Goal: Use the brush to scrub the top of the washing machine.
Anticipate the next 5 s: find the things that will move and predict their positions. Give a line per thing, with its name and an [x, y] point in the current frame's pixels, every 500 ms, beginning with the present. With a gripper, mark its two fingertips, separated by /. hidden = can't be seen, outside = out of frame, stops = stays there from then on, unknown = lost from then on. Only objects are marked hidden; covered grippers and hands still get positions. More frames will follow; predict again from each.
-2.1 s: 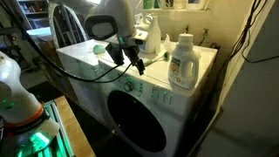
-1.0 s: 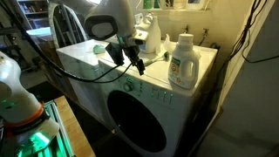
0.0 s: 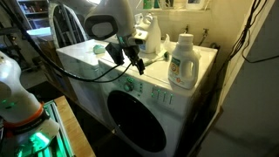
green and white scrub brush: [155, 60] [155, 60] [155, 60] [155, 60] [155, 60] [155, 60] [158, 58] [156, 48] [152, 35] [151, 34] [144, 38]
gripper: [141, 74]/[134, 66] [143, 55]/[134, 51] [148, 51]/[138, 50] [149, 55]/[140, 56] [150, 60]/[141, 62] [150, 62]/[146, 62] [152, 62]/[149, 63] [151, 50]/[148, 50] [144, 39]/[142, 37] [144, 38]/[141, 36] [134, 40]/[132, 37]

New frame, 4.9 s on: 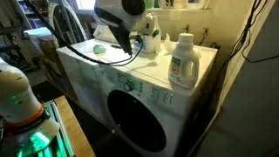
green and white scrub brush: [144, 38] hidden hidden [141, 60] hidden hidden hidden hidden [146, 56] stops
gripper: [135, 40]/[133, 36] [135, 52]/[134, 48] [139, 58]/[138, 55] [139, 55]/[137, 52] [136, 47]/[135, 44] [135, 52]/[135, 48] [136, 54]/[136, 48] [137, 58]/[137, 47] [141, 61]/[139, 48] [147, 62]/[142, 51] [147, 58]/[139, 51]

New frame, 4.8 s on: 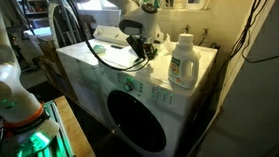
green and white scrub brush: [146, 56] [146, 56] [146, 56] [146, 56] [146, 56] [146, 55] [146, 53] [143, 53] [134, 54] [127, 55] [124, 57]
gripper: [149, 61]/[142, 52] [141, 54]/[132, 50] [142, 52]/[133, 53] [143, 50]/[133, 52] [142, 54]/[133, 56] [144, 57]/[137, 59] [143, 59]/[141, 60] [142, 53]/[140, 53] [132, 56]/[129, 55] [121, 58]/[118, 57] [120, 61]/[116, 60]

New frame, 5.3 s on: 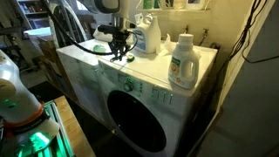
green and white scrub brush: [123, 58] [122, 54] [123, 57] [125, 60] [130, 59] [129, 54] [128, 55] [130, 59] [134, 57] [142, 49] [148, 48]
gripper: [121, 61]/[117, 60] [121, 56]/[117, 55] [115, 57]/[111, 56] [121, 61]/[117, 61] [128, 61]/[124, 61] [129, 56]/[125, 56] [122, 55]/[118, 55] [123, 61]/[119, 60] [132, 64]/[128, 63] [140, 53]/[136, 52] [145, 54]/[142, 53]

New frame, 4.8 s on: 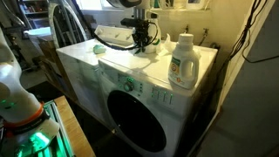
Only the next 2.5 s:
green and white scrub brush: [147, 46] [149, 51] [147, 55] stops
gripper: [144, 52]/[140, 51] [145, 57]/[142, 56] [143, 60]/[140, 59] [145, 58]/[138, 56] [139, 46]/[129, 45] [131, 40]/[118, 41]

